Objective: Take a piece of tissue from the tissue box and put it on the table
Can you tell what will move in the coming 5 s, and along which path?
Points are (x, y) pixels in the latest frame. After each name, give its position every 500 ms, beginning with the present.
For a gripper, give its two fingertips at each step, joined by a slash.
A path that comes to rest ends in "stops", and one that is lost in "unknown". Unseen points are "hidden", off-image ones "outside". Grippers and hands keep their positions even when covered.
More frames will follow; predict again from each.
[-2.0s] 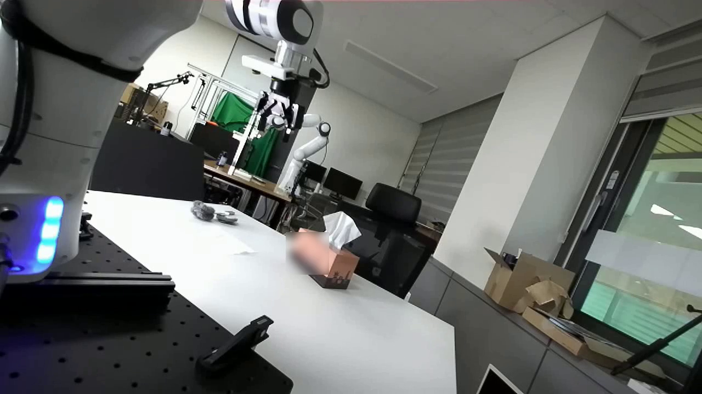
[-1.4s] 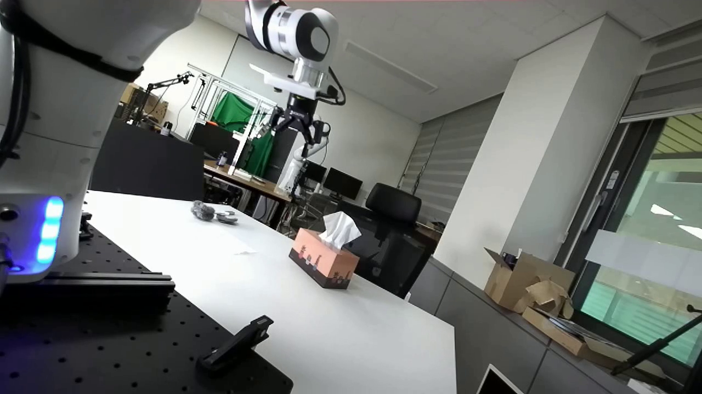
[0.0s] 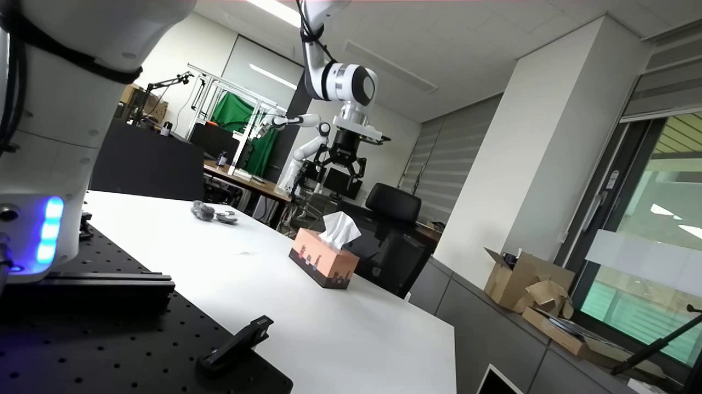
gripper: (348, 189)/(320, 180) (348, 189)/(320, 180) (372, 190)/(345, 187) (388, 196)/(366, 194) (399, 194)/(382, 190) (399, 195)/(382, 190) (399, 195)/(382, 190) (398, 200)/(381, 198) (381, 212)/(367, 212) (362, 217)/(348, 217) (352, 222)/(342, 221)

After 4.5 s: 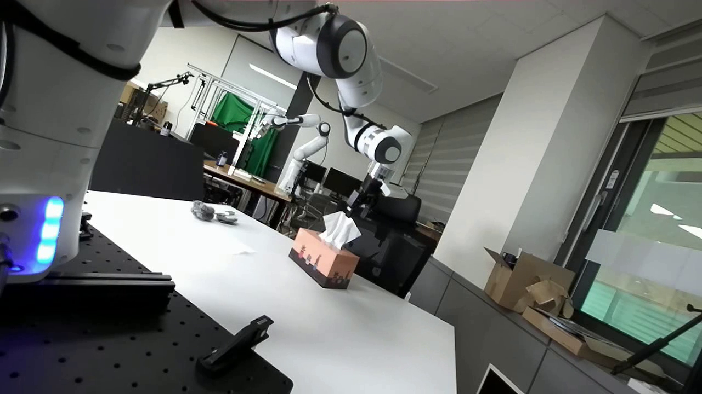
white tissue: (340, 230) (340, 230) (339, 230) (340, 226) (340, 212) (332, 191) (307, 170) (292, 171) (295, 171) (291, 175) (286, 179)
gripper: (363, 217)/(349, 217) (353, 222)/(342, 221) (348, 223)/(344, 222) (347, 216)/(347, 216) (353, 191)/(353, 191) (341, 160)/(341, 160) (313, 148)/(313, 148) (308, 152)/(308, 152) (308, 152)/(308, 152) (307, 154)/(307, 154) (299, 158)/(299, 158)

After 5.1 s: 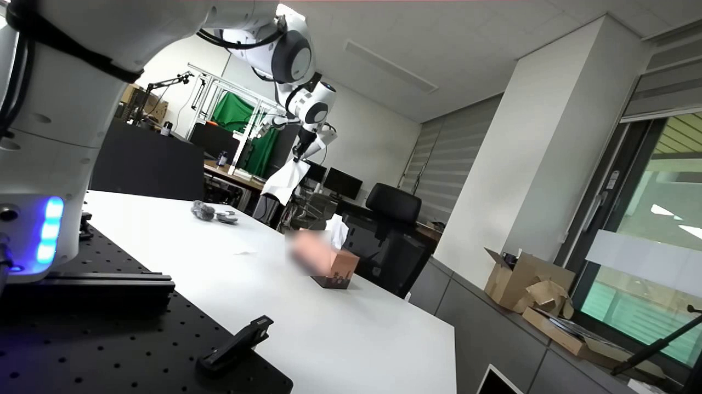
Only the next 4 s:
white tissue: (285, 181) (276, 194) (269, 199) (268, 201) (252, 216) (244, 228) (249, 234) (255, 240) (261, 246)
gripper: (297, 161)/(297, 161) (283, 177)/(283, 177) (281, 179)/(281, 179) (279, 181)/(279, 181) (260, 197)/(260, 197) (242, 208)/(241, 208) (257, 208)/(257, 208) (247, 199)/(242, 206) (253, 178)/(243, 190)

